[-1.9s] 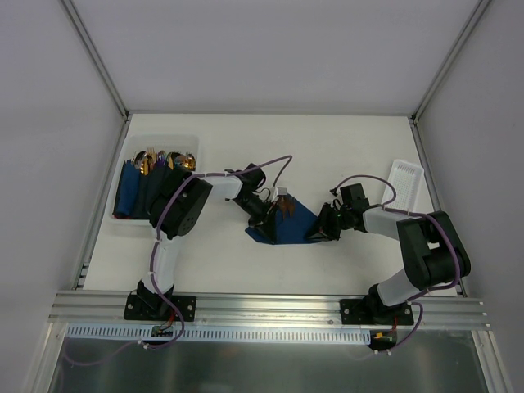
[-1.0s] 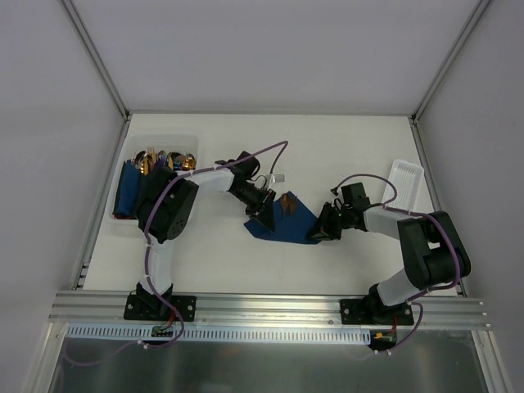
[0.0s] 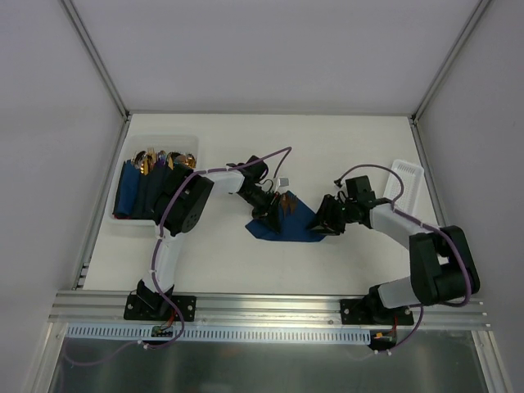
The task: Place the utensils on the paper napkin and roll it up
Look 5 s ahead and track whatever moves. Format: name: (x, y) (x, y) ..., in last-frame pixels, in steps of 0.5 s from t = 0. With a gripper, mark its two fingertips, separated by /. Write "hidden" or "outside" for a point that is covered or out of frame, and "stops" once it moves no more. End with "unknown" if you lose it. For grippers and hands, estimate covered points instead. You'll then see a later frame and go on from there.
robot's right gripper: (307, 227)/(313, 231) (319, 221)/(334, 230) (316, 217)/(330, 226) (306, 218)/(315, 228) (308, 224)/(317, 236) (309, 222)/(317, 233) (301, 220)/(311, 227) (299, 218)/(308, 224) (296, 216)/(306, 222) (298, 222)/(310, 229) (299, 229)/(302, 231)

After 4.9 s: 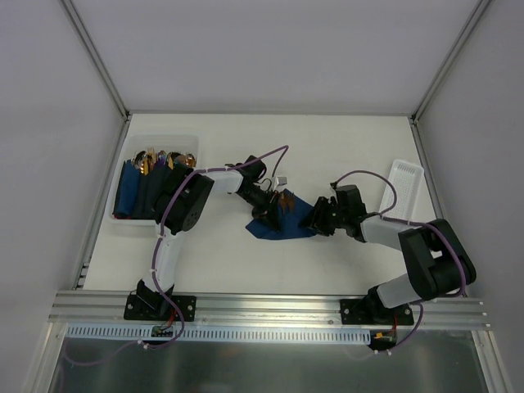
robot's right gripper: (300, 227)/(305, 230) (294, 227)/(300, 230) (311, 240)/(320, 244) (316, 231)/(326, 238) (323, 235)/(323, 235) (313, 227)/(313, 227) (296, 217)/(296, 217) (293, 220)/(298, 223) (310, 224)/(320, 233) (318, 227)/(319, 228) (319, 227)/(319, 227)

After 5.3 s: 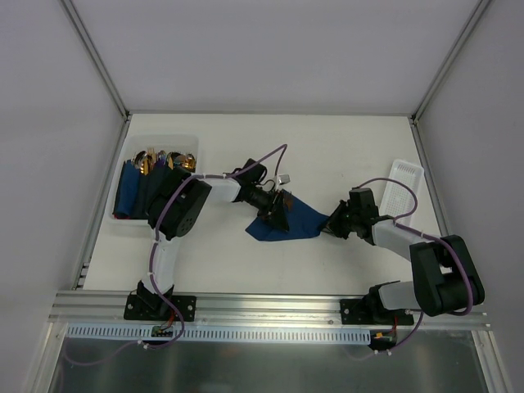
blue paper napkin: (287, 220) (287, 220) (286, 220) (278, 219) (277, 219) (276, 220) (276, 220) (273, 221) stops
robot's left gripper: (288, 230)/(290, 229) (294, 225)/(297, 224) (291, 224)/(293, 223) (291, 224)/(293, 223) (290, 223)/(293, 222) (287, 222)/(289, 221) (279, 228)/(281, 227) (275, 232)/(277, 232) (275, 232)/(277, 231) (270, 234)/(273, 233) (263, 209)/(267, 208)
robot's right gripper: (319, 227)/(319, 227) (319, 228)/(319, 228) (316, 224)/(316, 224) (300, 212)/(300, 212) (290, 214)/(290, 214) (291, 216)/(291, 216) (291, 216)/(291, 216) (284, 216)/(284, 216) (276, 222)/(276, 222) (274, 227)/(274, 227) (264, 220)/(273, 226)

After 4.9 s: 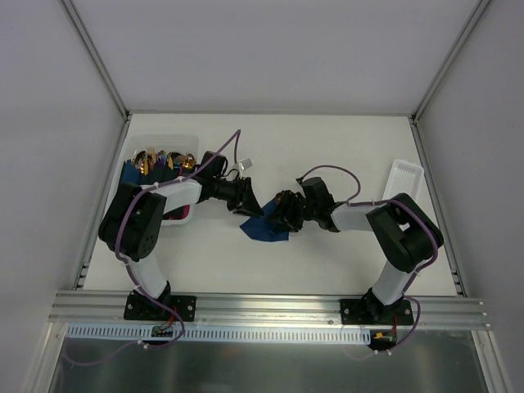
robot's left gripper: (261, 215)/(264, 214) (268, 205)/(272, 204) (270, 199)/(274, 198) (272, 196)/(275, 194) (273, 194)/(277, 192) (273, 193)/(277, 191) (277, 210)/(280, 209) (275, 224)/(277, 223) (272, 229)/(273, 229) (270, 223)/(270, 223) (269, 222)/(269, 222)
robot's right gripper: (265, 221)/(273, 226) (261, 217)/(273, 225) (262, 219)/(274, 226) (261, 221)/(276, 227) (258, 224)/(276, 229) (260, 223)/(279, 227) (258, 226)/(277, 230) (256, 226)/(274, 230) (268, 202)/(282, 205) (279, 213)/(281, 214) (273, 210)/(274, 211)

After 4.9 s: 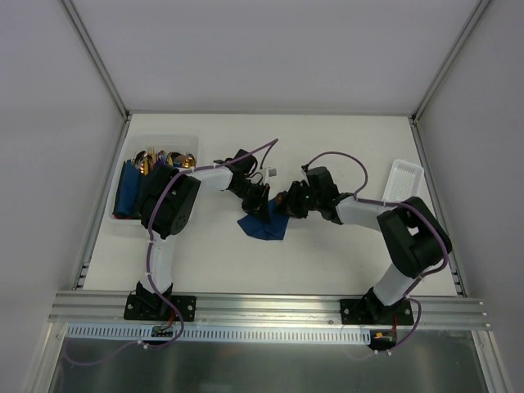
robot's left gripper: (269, 222)/(269, 222) (268, 221)/(268, 221) (270, 216)/(272, 216) (270, 228)/(271, 228) (268, 229)/(270, 229) (268, 221)/(272, 221) (270, 227)/(272, 227) (269, 227)/(271, 227) (267, 225)/(269, 225) (250, 202)/(261, 205) (242, 198)/(254, 200)
robot's right gripper: (274, 211)/(276, 212) (273, 216)/(273, 216) (270, 214)/(270, 214) (269, 214)/(269, 214) (274, 214)/(274, 214) (276, 215)/(276, 215) (277, 216)/(277, 216) (287, 207)/(289, 209) (285, 209)/(286, 210) stops

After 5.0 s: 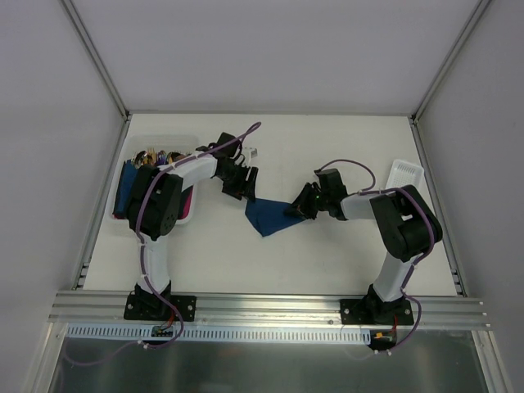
blue paper napkin: (271, 215) (275, 218) (278, 220) (282, 222) (284, 225) (287, 226) (287, 225) (287, 226) (286, 229) stops
robot's left gripper: (242, 198)/(254, 201) (251, 203)/(255, 204) (260, 206)/(260, 206) (282, 218)/(282, 218) (283, 243)/(284, 243) (284, 243)/(284, 243) (284, 243)/(284, 243) (283, 243)/(284, 243) (287, 250)/(287, 250) stops
robot's right gripper: (285, 212)/(286, 212) (286, 212)/(286, 212) (286, 213)/(286, 213) (286, 213)/(286, 213) (286, 213)/(286, 213) (291, 215)/(292, 215) (302, 212)/(303, 212) (296, 214)/(296, 214) (295, 215)/(295, 215) (299, 216)/(301, 217) (302, 208)/(302, 208)

